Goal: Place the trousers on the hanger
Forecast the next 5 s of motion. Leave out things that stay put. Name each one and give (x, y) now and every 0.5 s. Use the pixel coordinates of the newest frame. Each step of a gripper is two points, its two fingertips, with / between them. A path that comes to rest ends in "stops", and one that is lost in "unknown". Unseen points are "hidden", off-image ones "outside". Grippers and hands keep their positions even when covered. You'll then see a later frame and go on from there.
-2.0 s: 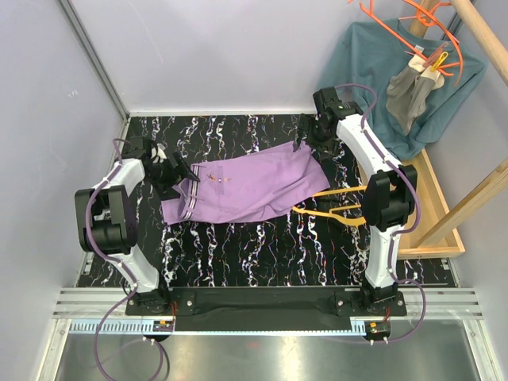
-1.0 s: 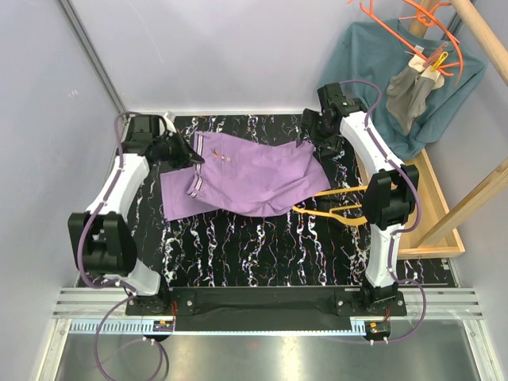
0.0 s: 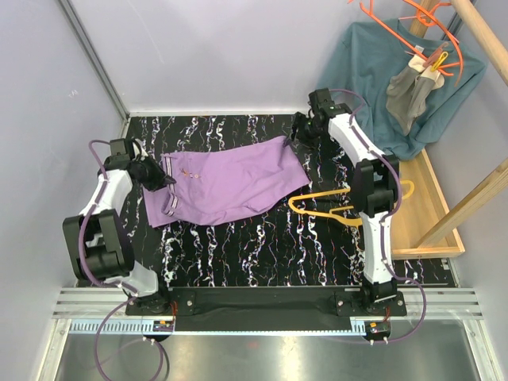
robot's left gripper: (174, 181)/(174, 181) (174, 178)/(174, 178) (174, 175)/(174, 175) (162, 187)/(162, 187) (160, 188)/(160, 188) (158, 187)/(158, 187) (159, 192)/(159, 192) (166, 184)/(166, 184) (148, 199)/(162, 188) (142, 191)/(156, 180) (170, 207)/(170, 207)
robot's right gripper: (284, 146)/(298, 153) (288, 162)/(310, 170) (298, 174)/(299, 174) (306, 169)/(321, 176) (290, 139)/(298, 146) (266, 163)/(270, 166) (289, 171)/(290, 171) (291, 164)/(308, 173) (291, 174)/(306, 182) (296, 167)/(307, 173) (292, 177)/(294, 178)

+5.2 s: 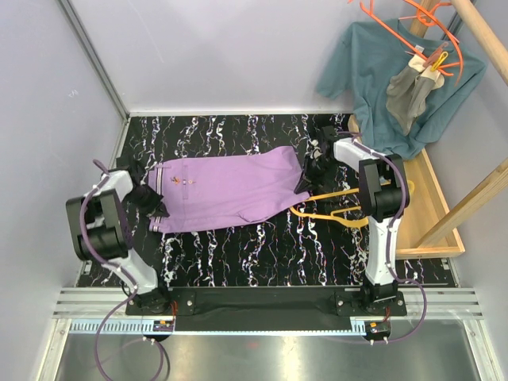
yellow hanger: (351, 205) (351, 205) (351, 204) (351, 204) (368, 203) (315, 162) (288, 160) (279, 164) (277, 176) (273, 187) (273, 194)
robot's left gripper: (168, 215)/(168, 215) (160, 207)/(167, 200) (164, 192)/(173, 184) (165, 187)/(174, 180) (172, 185)/(183, 177) (224, 168)/(238, 159) (260, 177)/(274, 172) (270, 180)/(270, 180) (253, 192)/(253, 192) (257, 214)/(257, 214) (225, 195)/(247, 195)
robot's right gripper: (296, 192)/(296, 193) (302, 167)/(325, 176) (344, 180)/(361, 197) (348, 183)/(359, 196) (364, 188)/(366, 189) (299, 142)/(300, 143) (273, 143)/(275, 144) (266, 139)/(282, 147) (295, 130)/(318, 132) (282, 135)/(287, 138) (297, 151)/(297, 151)

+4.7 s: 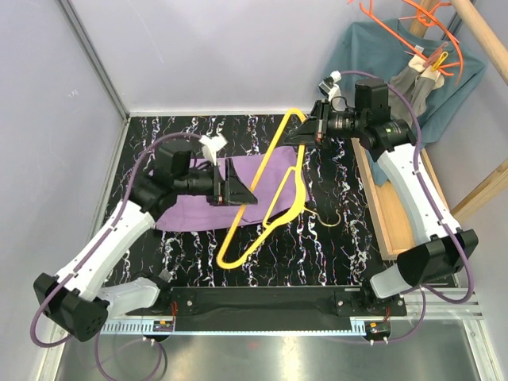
purple trousers: (227, 190) (227, 190) (227, 190) (227, 190) (227, 190) (227, 190) (227, 190) (227, 190) (227, 190) (216, 189) (210, 192)
yellow hanger: (271, 190) (274, 197) (275, 202) (266, 199) (245, 185) (231, 177) (220, 170) (226, 171) (229, 175) stops
robot's left gripper: (245, 202)/(257, 200) (241, 209)/(267, 220) (241, 208)/(266, 226) (256, 211)/(256, 211) (220, 187)/(220, 187) (220, 178)/(221, 178) (223, 181)/(223, 181) (230, 179)/(231, 179) (232, 185)/(232, 184) (233, 186)/(233, 185) (230, 189)/(230, 189)
robot's right gripper: (285, 142)/(285, 142) (306, 163)/(306, 163) (310, 169)/(310, 169) (303, 165)/(305, 167) (298, 136)/(317, 156) (300, 163)/(314, 177) (308, 172)/(318, 182) (306, 182)/(314, 190) (298, 188)/(305, 195) (271, 176)/(271, 176) (232, 190)/(232, 190)

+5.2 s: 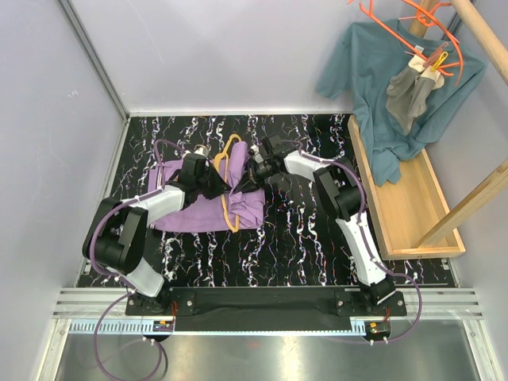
robot's right gripper: (234, 194)/(234, 194) (227, 201)/(228, 202) (238, 190)/(246, 197) (246, 164)/(247, 166) (232, 167)/(232, 167) (240, 173)/(240, 173) (247, 186)/(247, 186) (232, 207)/(232, 207) (236, 199)/(240, 202) (249, 171)/(258, 178) (238, 146)/(245, 158)

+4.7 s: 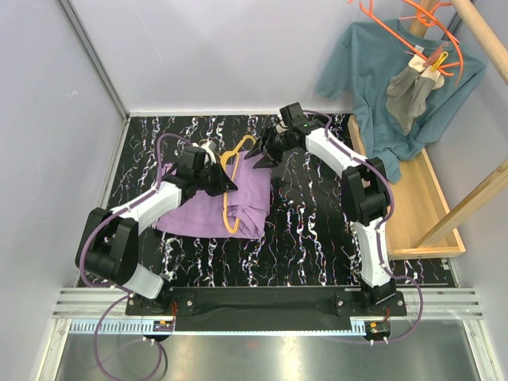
purple trousers: (211, 196) (211, 197) (211, 198) (211, 198) (211, 199) (211, 199) (211, 199) (212, 199) (213, 198) (211, 194) (205, 186)
yellow hanger: (234, 181) (232, 182) (229, 183) (227, 186) (227, 187) (234, 189) (240, 188) (242, 189) (244, 189) (246, 186) (246, 180)
robot's left gripper: (237, 188)/(237, 188) (236, 189)/(236, 189) (235, 190)/(235, 190) (226, 191)/(241, 189) (205, 189)/(225, 186) (182, 183)/(198, 175) (215, 200)/(227, 190) (220, 191)/(233, 182) (237, 190)/(243, 186) (241, 177)/(241, 177) (236, 142)/(236, 142)
robot's right gripper: (245, 159)/(253, 167) (230, 141)/(238, 157) (223, 155)/(229, 167) (224, 159)/(226, 164) (224, 160)/(226, 165) (231, 161)/(233, 166) (236, 160)/(236, 165) (239, 162)/(240, 167) (242, 162)/(242, 167) (246, 161)/(246, 166) (246, 152)/(246, 157)

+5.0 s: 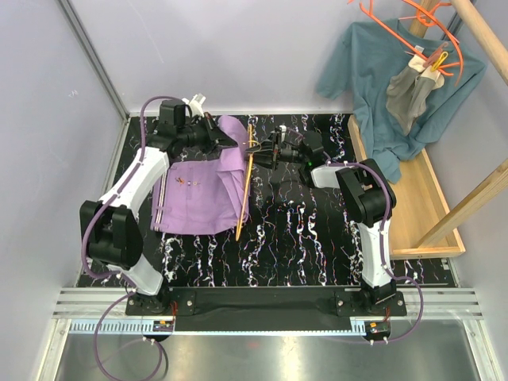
yellow hanger: (246, 180) (243, 183) (238, 185) (242, 186) (250, 186) (253, 188) (251, 191) (252, 192) stops
robot's left gripper: (236, 143)/(236, 143) (232, 128)/(232, 128) (228, 123)/(228, 123) (225, 122)/(225, 122) (203, 143)/(203, 143) (185, 174)/(185, 174) (176, 166)/(176, 166) (170, 182)/(170, 182) (166, 198)/(174, 195) (180, 175)/(181, 174) (188, 222)/(188, 222)
robot's right gripper: (246, 153)/(246, 158) (245, 150)/(245, 155) (243, 153)/(243, 158) (244, 162)/(245, 165) (257, 160)/(258, 164) (261, 163)/(262, 166) (260, 173)/(260, 175) (265, 175)/(265, 176) stops

